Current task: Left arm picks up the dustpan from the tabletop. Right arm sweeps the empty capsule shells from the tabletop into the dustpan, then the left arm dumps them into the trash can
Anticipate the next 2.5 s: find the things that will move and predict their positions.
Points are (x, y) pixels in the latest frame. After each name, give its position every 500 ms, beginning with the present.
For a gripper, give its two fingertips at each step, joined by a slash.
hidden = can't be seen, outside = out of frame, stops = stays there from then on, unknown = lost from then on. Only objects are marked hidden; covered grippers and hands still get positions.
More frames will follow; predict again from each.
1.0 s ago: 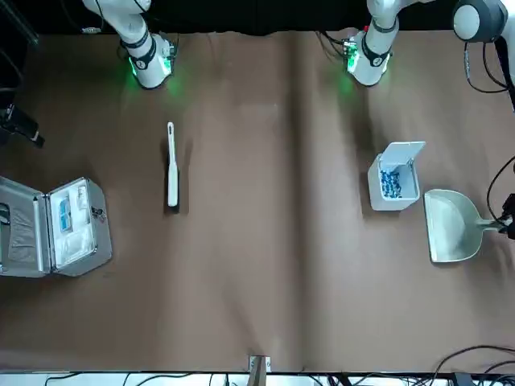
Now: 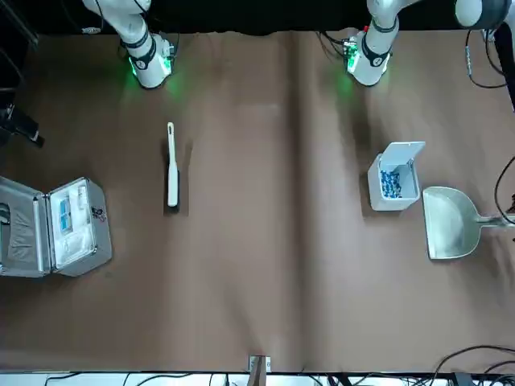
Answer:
right gripper: (506, 212)/(513, 240) outside outside (465, 226)/(491, 223) (444, 193)/(479, 192) (428, 169)/(467, 172)

